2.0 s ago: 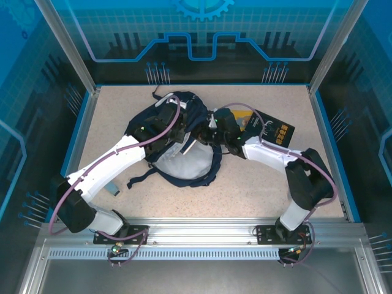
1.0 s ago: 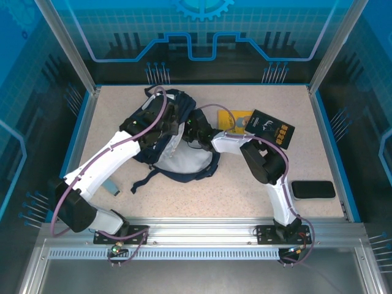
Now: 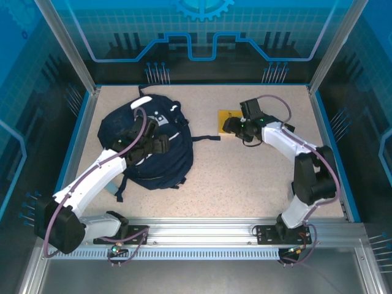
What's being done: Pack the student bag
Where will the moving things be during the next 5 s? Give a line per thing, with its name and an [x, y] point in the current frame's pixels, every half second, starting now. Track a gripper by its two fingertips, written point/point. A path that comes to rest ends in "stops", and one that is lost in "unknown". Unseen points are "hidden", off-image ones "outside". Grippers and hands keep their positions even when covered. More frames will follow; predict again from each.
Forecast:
yellow book: [238, 123] [238, 123] [236, 128] [236, 147] [236, 166] [236, 166] [236, 166] [227, 167] stops
robot's left gripper: [146, 143]/[163, 142] [150, 146]/[170, 143] [152, 148]/[173, 146] [154, 148]/[175, 146] [167, 150]/[187, 148] [201, 159]/[218, 159] [212, 162]/[225, 162] [210, 166]/[218, 166] stops
robot's right gripper: [226, 128]/[239, 134] [217, 120]/[229, 124] [215, 131]/[227, 133] [223, 160]/[235, 162] [230, 173]/[244, 175] [246, 162]/[258, 166] [245, 161]/[252, 163] [236, 161]/[244, 163] [238, 166]/[244, 168] [238, 163]/[241, 164] [239, 165]/[240, 165]

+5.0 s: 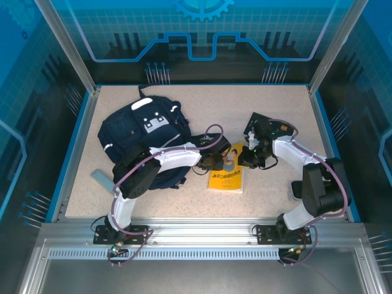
yellow book: [227, 168] [224, 163] [217, 153] [212, 147] [207, 144] [201, 126] [199, 114] [198, 111] [197, 111] [215, 121] [229, 127]
robot's left gripper: [211, 166]/[217, 166] [201, 159]/[219, 159] [193, 158]/[208, 151] [201, 152]/[211, 145] [199, 145]/[200, 144] [189, 132]/[191, 131] [192, 112]/[193, 110] [190, 112]/[191, 110] [189, 116]/[190, 114] [176, 139]/[184, 128] [157, 144]/[179, 142]
robot's right gripper: [239, 165]/[240, 165] [235, 160]/[235, 160] [227, 148]/[227, 148] [225, 144]/[225, 145] [227, 141]/[233, 144] [226, 132]/[233, 144] [213, 123]/[216, 138] [207, 118]/[207, 129] [206, 123]/[206, 126] [220, 131]/[221, 133] [237, 138]/[239, 138]

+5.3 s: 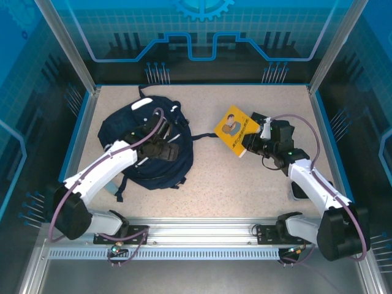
navy blue backpack: [148, 142] [148, 142] [148, 142] [147, 139] [155, 138] [163, 139] [169, 140] [176, 141] [176, 142] [174, 143] [172, 144]
yellow book: [237, 130] [236, 135] [236, 136] [236, 136] [239, 137] [227, 136] [212, 134] [196, 133] [190, 135] [186, 139] [182, 143]
robot's left gripper: [152, 148]/[172, 152] [155, 155]/[168, 159] [158, 157]/[168, 161] [163, 155]/[167, 157] [168, 138]/[168, 138] [177, 119]/[177, 119] [180, 119]/[180, 119] [180, 119]/[180, 119] [179, 120]/[180, 120] [179, 121]/[179, 121] [175, 126]/[175, 126]
robot's right gripper: [243, 139]/[245, 140] [242, 143]/[244, 144] [242, 144]/[244, 146] [241, 145]/[243, 146] [244, 146]/[247, 147] [244, 148]/[246, 149] [222, 155]/[224, 156] [199, 139]/[201, 141] [182, 136]/[184, 138] [176, 138]/[184, 147] [200, 145]/[209, 151]

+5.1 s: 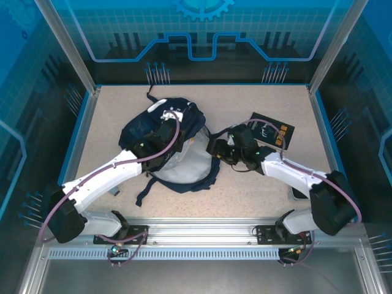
navy blue backpack: [171, 145] [164, 147] stops
black book with orange title: [269, 131] [269, 131] [269, 131] [268, 133] [260, 145] [255, 152] [254, 155] [252, 162] [251, 169] stops
robot's left gripper: [173, 131]/[174, 131] [155, 146]/[175, 150] [155, 147]/[178, 148] [158, 149]/[180, 149] [160, 150]/[183, 150] [162, 150]/[184, 150] [163, 151]/[185, 151] [178, 149]/[199, 150] [213, 159]/[231, 161] [228, 167]/[239, 167] [229, 171]/[236, 171]
robot's right gripper: [208, 148]/[217, 154] [241, 138]/[258, 145] [241, 120]/[258, 127] [236, 123]/[251, 129] [232, 147]/[247, 153] [235, 150]/[250, 154] [236, 148]/[246, 151] [234, 173]/[244, 174] [253, 157]/[267, 161] [257, 165]/[270, 170] [253, 166]/[266, 172]

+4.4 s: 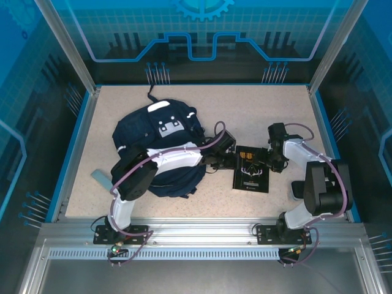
black book with orange title: [251, 169] [249, 170] [246, 171] [245, 171] [243, 170] [239, 165] [226, 147] [215, 139] [212, 138] [208, 136] [192, 127]
robot's left gripper: [226, 166]/[238, 165] [230, 170]/[237, 170] [228, 170]/[233, 171] [227, 170]/[232, 170] [227, 169]/[232, 170] [215, 156]/[232, 157] [193, 150]/[209, 145] [192, 141]/[203, 134] [199, 139]/[204, 135] [196, 136]/[198, 135] [181, 122]/[182, 120]
robot's right gripper: [257, 163]/[270, 168] [254, 166]/[267, 171] [252, 169]/[263, 174] [257, 172]/[262, 174] [258, 172]/[260, 173] [254, 164]/[254, 164] [239, 143]/[240, 143] [228, 135]/[228, 136] [226, 134]/[226, 134] [226, 131]/[233, 135] [220, 134]/[227, 145]

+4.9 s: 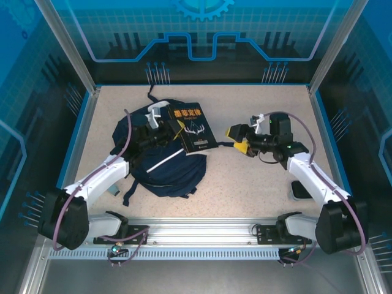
black book with orange title: [192, 128] [192, 122] [192, 116] [192, 111] [192, 111] [193, 112] [224, 118] [243, 127] [243, 131] stops
robot's left gripper: [182, 127]/[183, 125] [184, 116]/[185, 114] [184, 111]/[185, 109] [185, 113]/[186, 111] [185, 113]/[185, 111] [184, 117]/[184, 114] [170, 138]/[182, 128] [170, 154]/[190, 158] [170, 160]/[183, 168] [176, 159]/[181, 163] [174, 146]/[175, 146]
robot's right gripper: [226, 134]/[234, 144] [206, 121]/[209, 137] [204, 117]/[205, 134] [207, 119]/[209, 136] [206, 118]/[206, 131] [208, 123]/[208, 125] [232, 125]/[232, 127] [250, 134]/[251, 136] [251, 137]/[252, 139] [250, 138]/[251, 139] [254, 139]/[255, 141]

